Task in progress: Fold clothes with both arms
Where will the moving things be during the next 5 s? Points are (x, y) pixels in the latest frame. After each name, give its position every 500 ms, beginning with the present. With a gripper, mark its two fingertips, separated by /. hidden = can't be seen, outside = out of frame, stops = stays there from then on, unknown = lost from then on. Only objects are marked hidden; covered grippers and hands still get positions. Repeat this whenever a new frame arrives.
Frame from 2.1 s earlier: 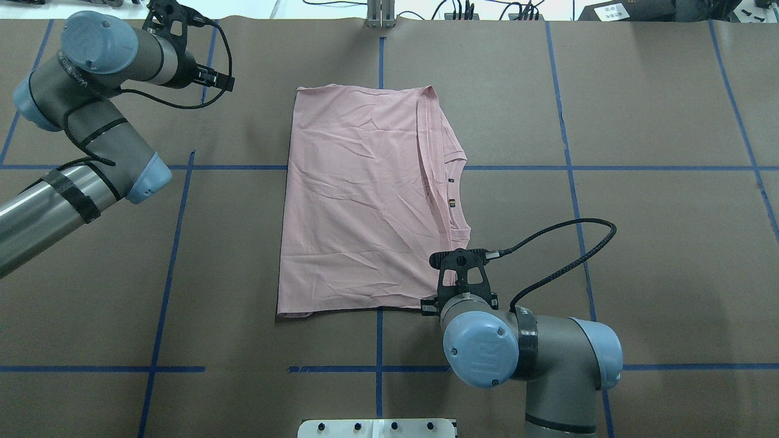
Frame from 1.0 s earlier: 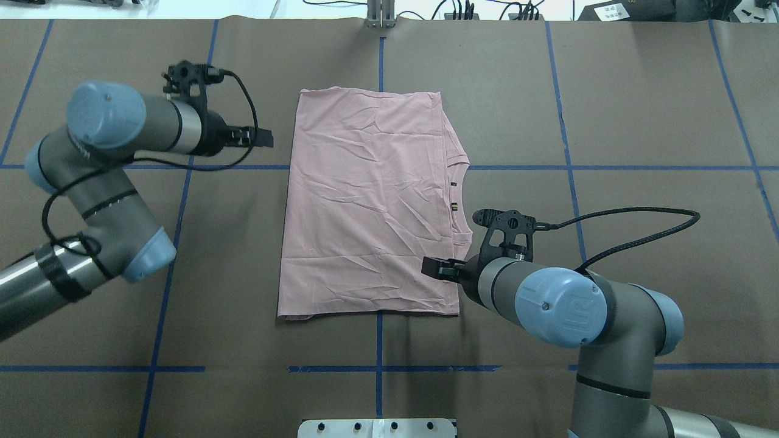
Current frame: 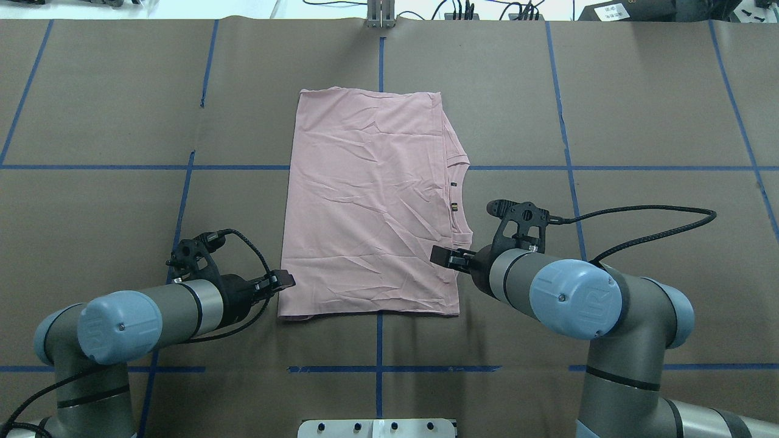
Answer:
robot's left gripper: (273, 289)/(294, 279) (277, 303)/(296, 294) (281, 310)/(297, 302) (290, 306)/(291, 306) stops
robot's right gripper: (440, 252)/(485, 262) (440, 252)/(485, 261) (440, 252)/(485, 261) (440, 252)/(483, 264) (427, 256)/(464, 276) (414, 268)/(449, 289) (414, 279)/(447, 298) (415, 285)/(446, 303) (418, 287)/(442, 302) (418, 287)/(439, 300) (425, 291)/(429, 293)

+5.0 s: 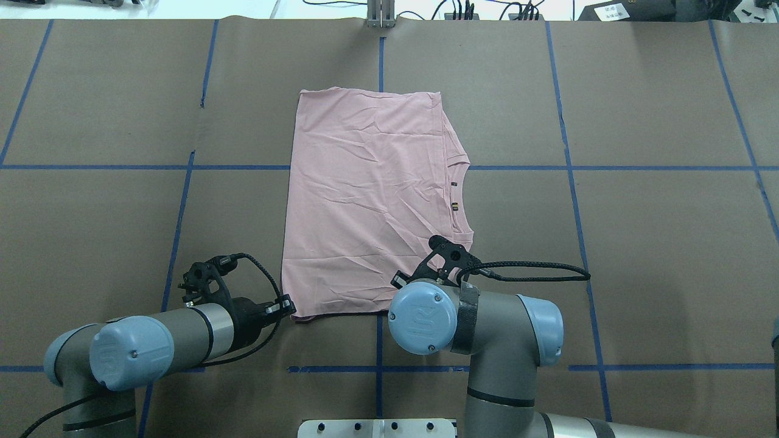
pink shirt: (372, 203) (374, 211) (376, 248) (379, 270) (380, 254) (379, 246) (379, 243) stops
robot's left gripper: (294, 306)/(294, 306) (296, 307)/(297, 307) (281, 337)/(282, 336) (301, 326)/(302, 325) (302, 253)/(303, 252) (295, 195)/(296, 195) (297, 182)/(298, 181) (281, 182)/(305, 180) (261, 177)/(305, 177) stops
robot's right gripper: (425, 291)/(430, 294) (429, 286)/(431, 288) (459, 314)/(462, 316) (452, 295)/(455, 297) (438, 225)/(440, 226) (429, 205)/(432, 206) (428, 204)/(430, 205) (415, 197)/(438, 205) (385, 211)/(429, 220) (398, 218)/(441, 220) (459, 150)/(501, 146)

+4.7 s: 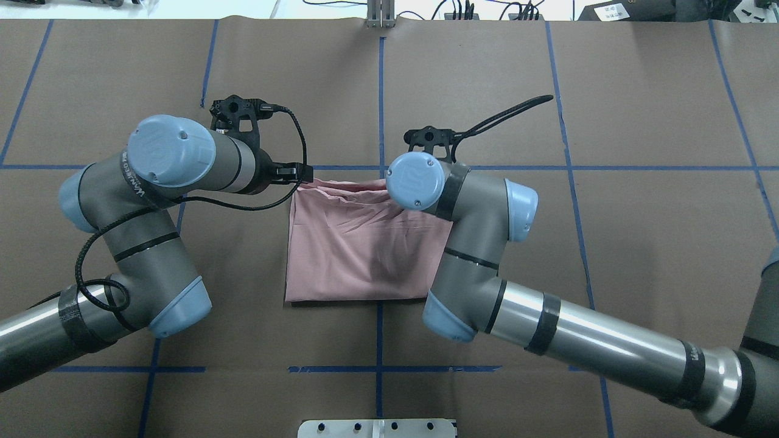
robot's left gripper: (261, 178)/(306, 178) (263, 184)/(307, 183) (285, 204)/(328, 200) (253, 179)/(294, 181) (194, 125)/(237, 135) (198, 120)/(241, 131) (126, 92)/(169, 113) outside outside outside outside
robot's right gripper: (418, 193)/(460, 193) (470, 129)/(512, 125) (462, 118)/(505, 115) (464, 119)/(507, 116) (471, 124)/(514, 121) (509, 120)/(552, 116) (616, 109)/(660, 99) (769, 129)/outside outside outside outside

